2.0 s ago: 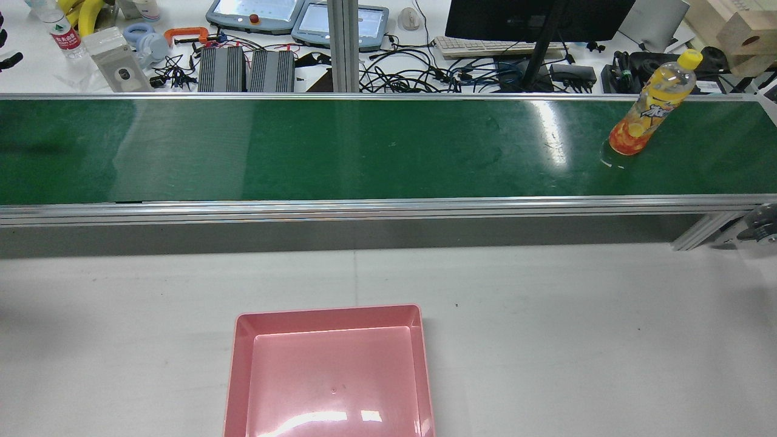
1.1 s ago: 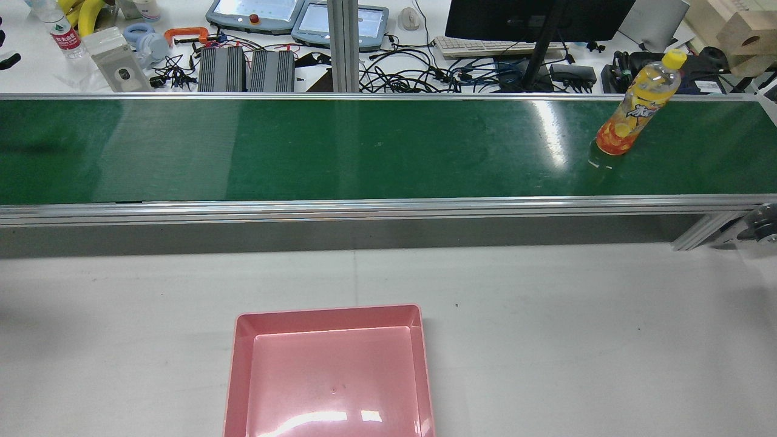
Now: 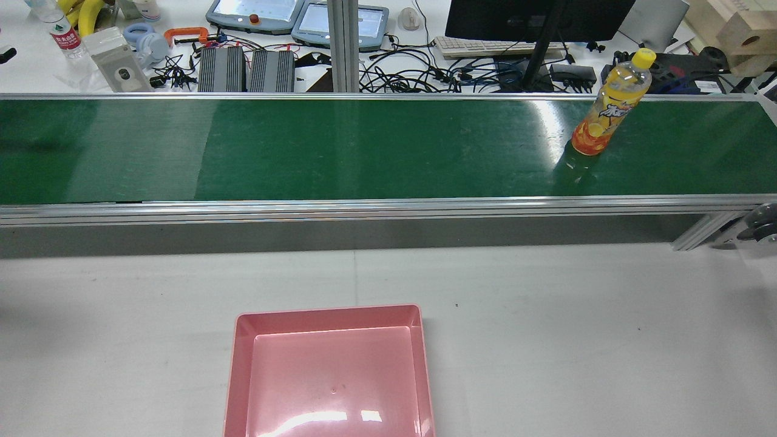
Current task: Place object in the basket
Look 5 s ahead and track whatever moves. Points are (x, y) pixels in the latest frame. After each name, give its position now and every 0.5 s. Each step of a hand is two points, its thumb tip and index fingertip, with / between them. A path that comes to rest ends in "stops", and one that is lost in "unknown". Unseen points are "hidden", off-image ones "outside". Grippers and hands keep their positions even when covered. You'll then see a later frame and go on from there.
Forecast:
orange drink bottle with yellow cap: (613, 103) (595, 103) (589, 103) (575, 103) (561, 103) (549, 103) (546, 103) (531, 103) (516, 103) (503, 103) (493, 103)

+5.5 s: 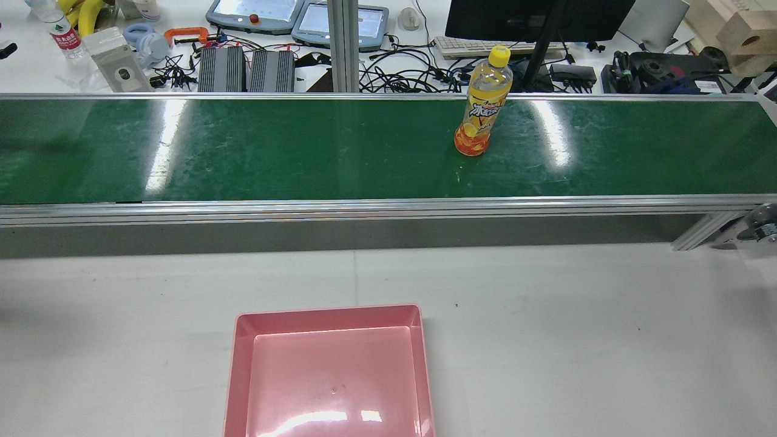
orange drink bottle with yellow cap: (483, 103) (475, 102) (467, 102) (451, 102) (434, 102) (420, 102) (408, 102) (397, 101) (387, 101) (376, 101) (362, 101)

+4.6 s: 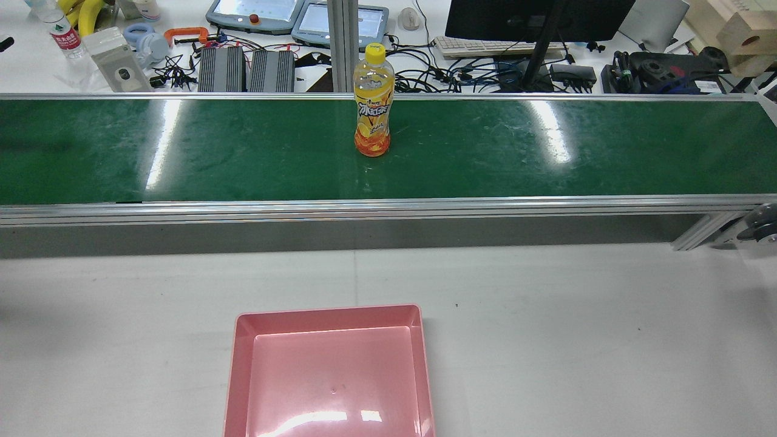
orange drink bottle with yellow cap: (374, 101) (359, 101) (341, 101) (331, 101) (321, 101) (308, 101) (290, 101) (276, 101) (267, 101) (254, 101) (242, 101)
left five-fingered robot hand: outside outside (71, 61)/(76, 0) (133, 87)/(143, 14) (194, 114)/(209, 29) (229, 127)/(243, 35) (238, 129)/(248, 35) (246, 130)/(250, 36) (249, 129)/(249, 38) (254, 125)/(253, 37) (260, 110)/(266, 54)

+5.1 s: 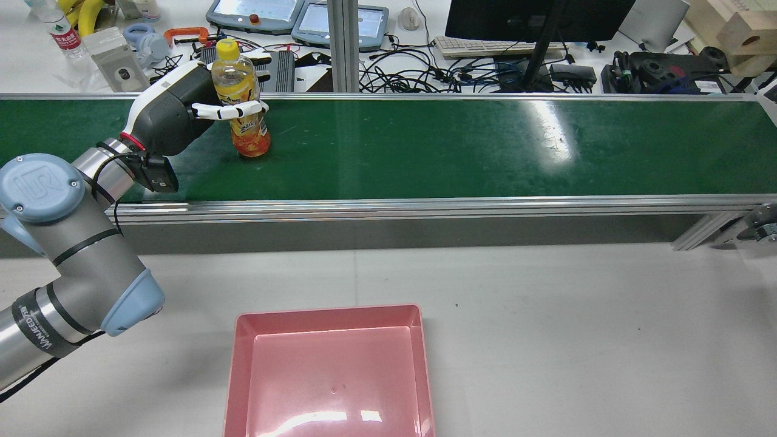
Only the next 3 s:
orange drink bottle with yellow cap: (240, 101) (219, 99) (219, 101) (252, 144) (303, 215) (354, 287) (362, 327)
left five-fingered robot hand: (261, 107)/(268, 58) (237, 99)/(250, 77) (237, 103)/(255, 80) (267, 151)/(291, 113) (315, 233)/(348, 171) (363, 314)/(405, 230) (374, 373)/(428, 254)

